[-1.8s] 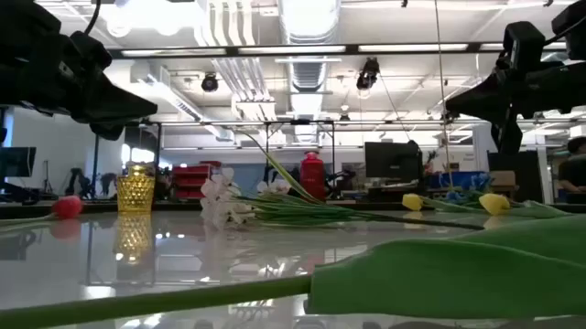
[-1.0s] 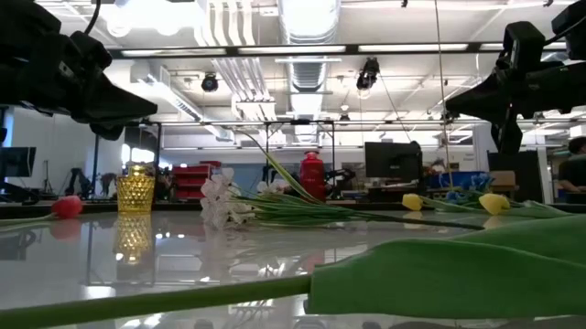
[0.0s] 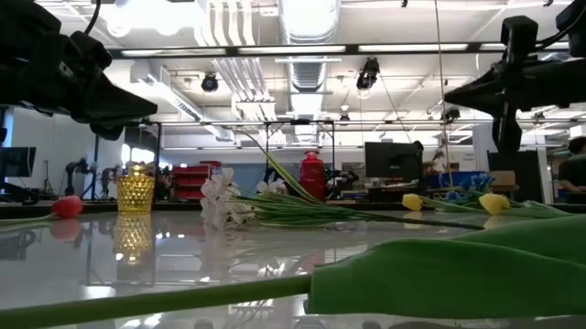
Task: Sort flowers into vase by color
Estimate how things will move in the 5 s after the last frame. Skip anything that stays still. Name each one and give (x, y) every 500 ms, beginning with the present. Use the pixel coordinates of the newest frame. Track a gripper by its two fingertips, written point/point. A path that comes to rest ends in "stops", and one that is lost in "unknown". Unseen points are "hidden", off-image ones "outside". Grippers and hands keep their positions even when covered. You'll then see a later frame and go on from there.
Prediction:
yellow tulip: (524, 208) (524, 208) (524, 208) (524, 208) (522, 208) (479, 180) (384, 110) (328, 73) (311, 62) (310, 74) (309, 97)
robot's left gripper: (155, 112)/(155, 112) (155, 112)/(155, 112) (155, 112)/(155, 112) (155, 112)/(155, 112) (155, 112)/(155, 112) (155, 112)/(155, 112) (155, 112)/(155, 112) (155, 111)/(155, 111) (159, 67)/(159, 67) (159, 44)/(159, 44) (166, 33)/(166, 33)
robot's right gripper: (440, 121)/(440, 121) (440, 127)/(440, 127) (483, 167)/(487, 167) (488, 201)/(505, 197) (509, 231)/(517, 228) (477, 209)/(477, 209) (361, 102)/(361, 102) (318, 44)/(318, 44) (307, 37)/(307, 37) (303, 56)/(303, 56) (303, 89)/(308, 90)

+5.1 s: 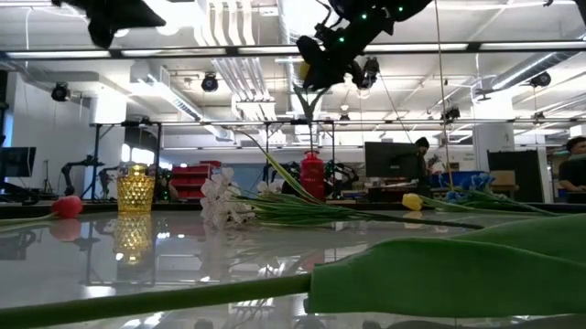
yellow tulip: (309, 102) (311, 113) (312, 117) (311, 117) (311, 117) (311, 117) (311, 117) (311, 117) (310, 117) (311, 117) hidden
yellow tulip: (449, 206) (449, 206) (449, 206) (449, 206) (449, 204) (377, 129) (328, 60) (323, 75) (315, 104) (302, 108) (296, 111)
robot's left gripper: (168, 24)/(168, 24) (180, 10)/outside (180, 46)/(183, 36) (187, 56)/(191, 47) (189, 45)/(192, 34) (191, 44)/(194, 34) (195, 44)/(198, 34) (192, 49)/(196, 38) (187, 52)/(191, 42) outside (186, 4)/outside
robot's right gripper: (306, 92)/(313, 95) (341, 96)/(353, 103) (399, 168)/(411, 167) (421, 211)/(434, 208) (426, 218)/(428, 218) (358, 122)/(358, 122) (329, 41)/(329, 41) (321, 58)/(321, 58) (314, 90)/(319, 94) (331, 105)/(337, 114) (322, 119)/(327, 130)

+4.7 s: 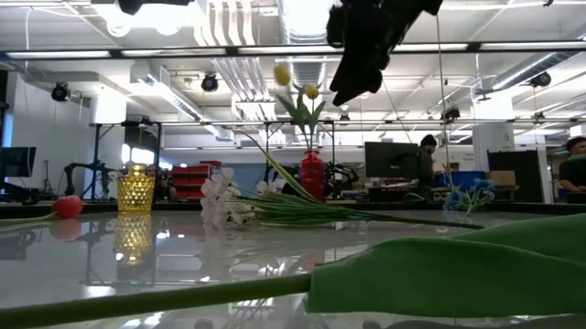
white flower bunch: (288, 205) (286, 206) (283, 207) (296, 144) (313, 64) (327, 52) (313, 69) (311, 75) (313, 89) (310, 101) (311, 104)
robot's left gripper: (188, 6)/outside outside outside outside outside (210, 31)/(213, 21) (229, 41)/(234, 31) (236, 32)/(241, 21) (233, 32)/(238, 22) (231, 36)/(236, 26) (215, 51)/(220, 42)
robot's right gripper: (330, 101)/(332, 113) (320, 157)/(327, 165) (271, 229)/(280, 228) (267, 212)/(268, 212) (289, 62)/(289, 62) (327, 54)/(327, 54) (312, 73)/(312, 73) (309, 80)/(309, 80) (307, 96)/(307, 96) (305, 109)/(311, 111) (314, 112)/(324, 117)

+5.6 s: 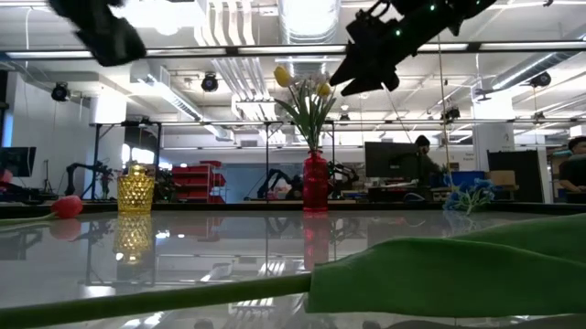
white flower bunch: hidden hidden hidden hidden hidden hidden hidden (559, 217) (553, 216) (493, 213) (424, 213)
red tulip: (403, 277) (403, 277) (403, 277) (403, 277) (403, 277) (392, 268) (350, 250) (313, 244) stops
robot's left gripper: (106, 62)/(90, 42) outside (37, 69)/outside (180, 83)/(168, 62) (184, 83)/(168, 66) (197, 90)/(184, 75) (194, 91)/(180, 75) (187, 89)/(174, 73) (194, 90)/(179, 77) (168, 91)/(150, 77) (156, 78)/(142, 65)
robot's right gripper: (330, 93)/(340, 101) (334, 67)/(347, 84) (496, 82)/(528, 113) outside outside outside outside outside outside (468, 233)/(508, 239) (418, 226)/(418, 227)

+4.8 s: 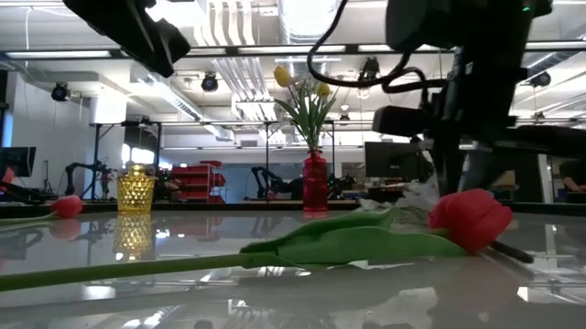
white flower bunch: (435, 214) (407, 211) (396, 210) (346, 168) (333, 48) (346, 39) (334, 50) (331, 43) (327, 55) (321, 69) (314, 84)
robot's left gripper: (167, 74)/(151, 61) (147, 76)/(135, 63) (154, 68)/(143, 55) (179, 52)/(171, 39) (216, 67)/(215, 55) (251, 84)/(255, 73) (251, 78)/(254, 65) (252, 86)/(255, 73) (254, 96)/(258, 83) stops
robot's right gripper: (440, 229)/(448, 231) (395, 218)/(410, 221) (373, 239)/(402, 241) (337, 192)/(337, 192) (335, 34)/(335, 35) (341, 57)/(341, 57) (322, 66)/(322, 66) (327, 61)/(327, 61) (323, 71)/(323, 71) (316, 90)/(316, 90) (311, 106)/(311, 106)

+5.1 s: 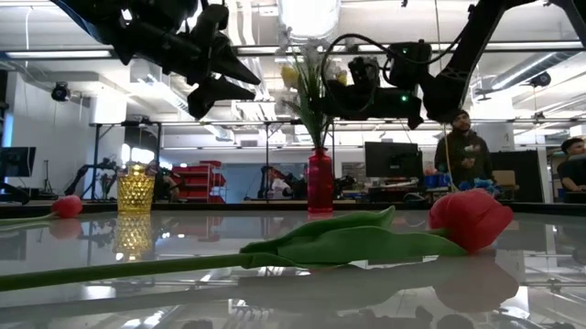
red tulip: (38, 216) (38, 216) (38, 216) (38, 216) (38, 216) (41, 216) (44, 217) (47, 217) (67, 204) (103, 144) (139, 84)
robot's left gripper: (254, 96)/(258, 84) (251, 100)/(254, 89) (215, 98)/(218, 87) (108, 128)/(114, 118) (59, 182)/(74, 182) (62, 203)/(74, 205) (57, 207)/(66, 209) (40, 219)/(58, 228) (105, 207)/(107, 207) (171, 112)/(171, 112) (170, 48)/(170, 48)
robot's right gripper: (311, 110)/(311, 110) (306, 124)/(308, 124) (308, 119)/(316, 120) (340, 114)/(346, 113) (372, 79)/(381, 83) (374, 63)/(384, 73) (379, 56)/(390, 65) (378, 65)/(389, 73) stops

